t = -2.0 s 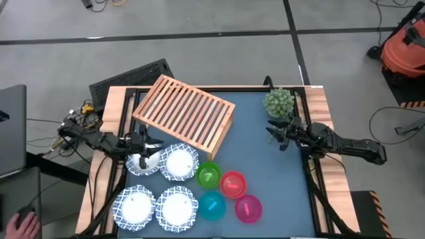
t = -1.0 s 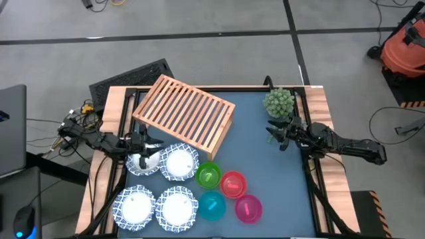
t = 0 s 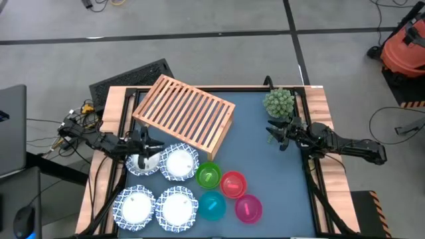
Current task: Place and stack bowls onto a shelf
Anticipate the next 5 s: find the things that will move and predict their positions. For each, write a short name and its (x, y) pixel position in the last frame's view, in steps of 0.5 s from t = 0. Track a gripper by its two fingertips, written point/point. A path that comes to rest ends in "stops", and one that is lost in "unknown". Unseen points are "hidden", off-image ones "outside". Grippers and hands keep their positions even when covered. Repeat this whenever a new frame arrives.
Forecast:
robot's left gripper: (165, 145)/(164, 149) (163, 157)/(161, 160) (162, 163)/(160, 164) (163, 182)/(161, 186) (169, 189)/(166, 194) (168, 178)/(163, 187) (172, 171)/(166, 182) (174, 172)/(169, 181) (172, 174)/(169, 180) (172, 179)/(172, 179) (174, 182)/(174, 182)

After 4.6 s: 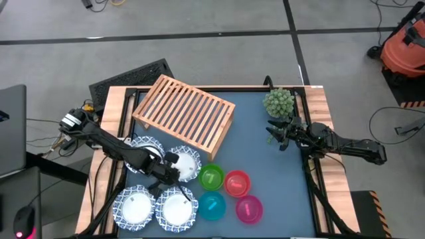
blue-patterned white plate: (182, 164) (179, 172) (184, 174) (195, 153) (202, 118) (205, 115) (207, 119) (210, 121) stops
robot's left gripper: (173, 179)/(173, 179) (173, 181)/(173, 181) (169, 190)/(169, 190) (184, 169)/(184, 169) (192, 136)/(192, 136) (199, 134)/(199, 134) (200, 131)/(200, 132) (203, 133)/(203, 134) (204, 133)/(202, 138) (205, 128)/(201, 140) (207, 127)/(204, 141)

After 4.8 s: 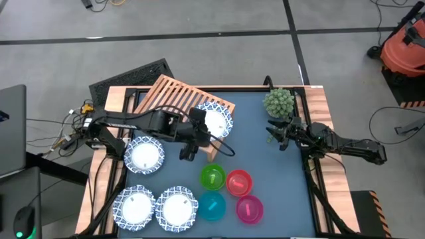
blue-patterned white plate: (144, 155) (144, 155) (144, 155) (144, 155) (144, 155) (145, 155) (145, 155) (145, 157) (153, 166) (167, 175) (181, 164)
robot's left gripper: (206, 128)/(203, 141) (205, 127)/(203, 142) (167, 136)/(167, 150) (158, 155)/(158, 169) (154, 161)/(157, 173) (153, 165)/(157, 175) (149, 164)/(153, 174) (151, 173)/(151, 175) (156, 181)/(156, 181) (166, 187)/(166, 187) (170, 187)/(170, 187)
robot's right gripper: (266, 128)/(268, 121) (267, 128)/(267, 125) (266, 132)/(265, 131) (283, 132)/(276, 130) (279, 132)/(273, 128) (272, 135)/(267, 130) (272, 135)/(267, 130) (272, 135)/(267, 130) (272, 135)/(267, 130) (272, 133)/(267, 129) (271, 129)/(266, 125)

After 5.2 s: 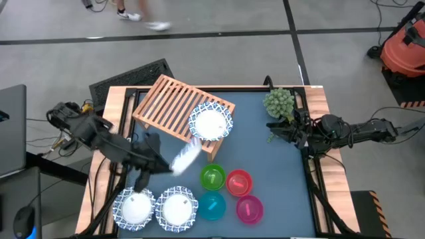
blue-patterned white plate: (186, 156) (186, 107) (199, 110) (214, 121) stops
robot's left gripper: (174, 170)/(174, 170) (179, 125)/(179, 125) (196, 125)/(196, 125) (201, 135)/(201, 135) (199, 133)/(199, 133) (201, 128)/(197, 134) (200, 127)/(196, 137) (195, 126)/(192, 138) (203, 135)/(201, 147) (181, 151)/(178, 163) (162, 182)/(159, 194)
robot's right gripper: (271, 129)/(267, 125) (298, 114)/(293, 105) (301, 108)/(299, 99) (300, 109)/(298, 100) (299, 110)/(297, 101) (299, 110)/(297, 101) (299, 110)/(297, 101) (299, 110)/(297, 101) (299, 110)/(297, 101) (297, 113)/(296, 104) (297, 113)/(295, 105)

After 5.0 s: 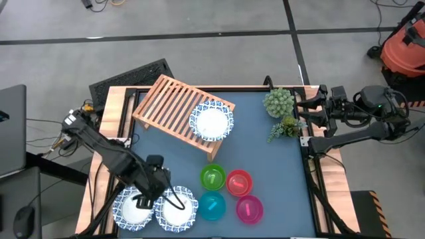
blue-patterned white plate: (177, 209) (177, 209) (177, 209) (177, 209) (177, 209) (179, 206) (185, 202) (192, 187) (198, 163) (204, 139) (207, 129)
teal bowl: (212, 206) (212, 206) (212, 206) (212, 206) (212, 206) (214, 205) (219, 205) (222, 205) stops
robot's left gripper: (162, 182)/(159, 194) (166, 189)/(164, 200) (174, 183)/(174, 193) (176, 184)/(177, 194) (174, 187)/(175, 194) (178, 185)/(178, 186) (180, 183)/(180, 183) (183, 180)/(183, 180) (181, 171)/(181, 171) (183, 128)/(183, 128) (184, 104)/(184, 104)

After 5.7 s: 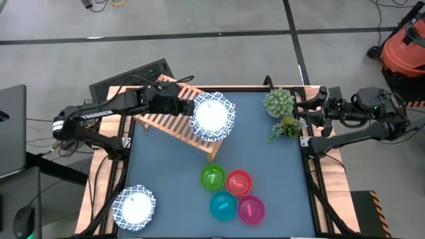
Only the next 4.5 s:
blue-patterned white plate: (134, 208) (134, 208) (134, 208) (134, 208) (134, 208) (134, 208) (134, 208) (136, 211) (153, 207) (177, 200)
robot's left gripper: (194, 107)/(195, 107) (189, 109)/(195, 111) (171, 149)/(172, 156) (156, 178)/(155, 187) (150, 185)/(147, 193) (151, 189)/(148, 197) (149, 188)/(147, 195) (145, 193)/(145, 194) (153, 187)/(153, 187) (169, 182)/(169, 182)

